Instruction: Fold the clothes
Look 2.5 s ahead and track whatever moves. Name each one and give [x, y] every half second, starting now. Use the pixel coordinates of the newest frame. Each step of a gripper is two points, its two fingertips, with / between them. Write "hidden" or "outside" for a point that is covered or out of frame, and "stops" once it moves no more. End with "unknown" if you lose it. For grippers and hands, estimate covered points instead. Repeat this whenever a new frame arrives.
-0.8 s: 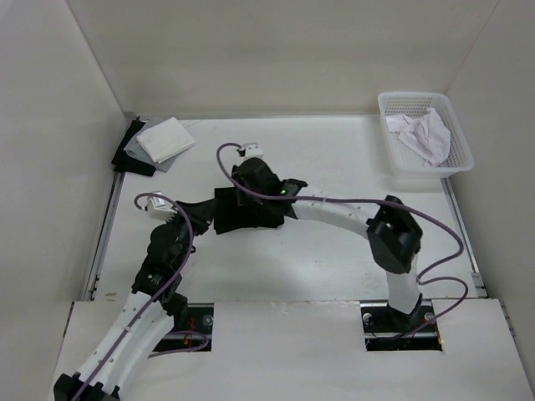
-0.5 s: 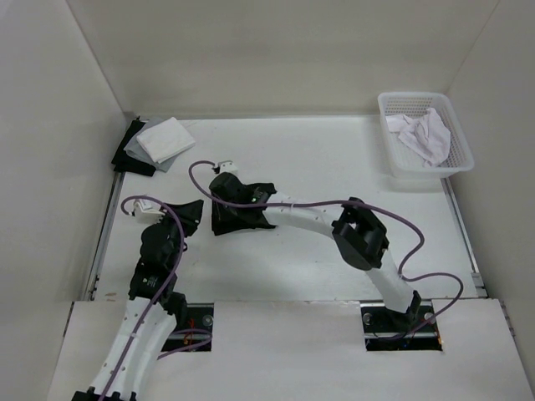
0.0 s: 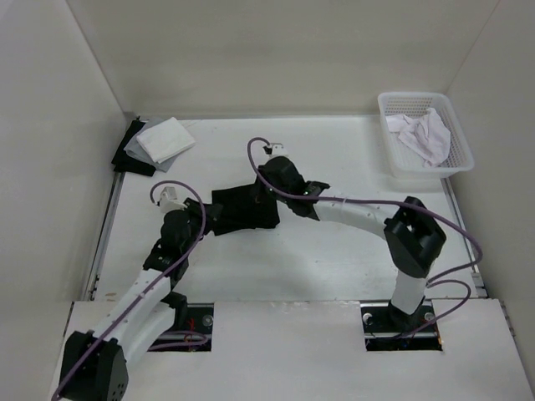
robot's left gripper: [216, 208]/[219, 204] [215, 202]/[218, 199] [201, 203]/[205, 199] [198, 205]/[201, 202] [189, 218]/[196, 211] [185, 230]/[196, 220]
robot's right gripper: [249, 193]/[249, 193] [240, 210]/[240, 210] [229, 225]/[229, 225] [225, 233]/[225, 233] [256, 199]/[263, 197] [320, 196]/[325, 199]

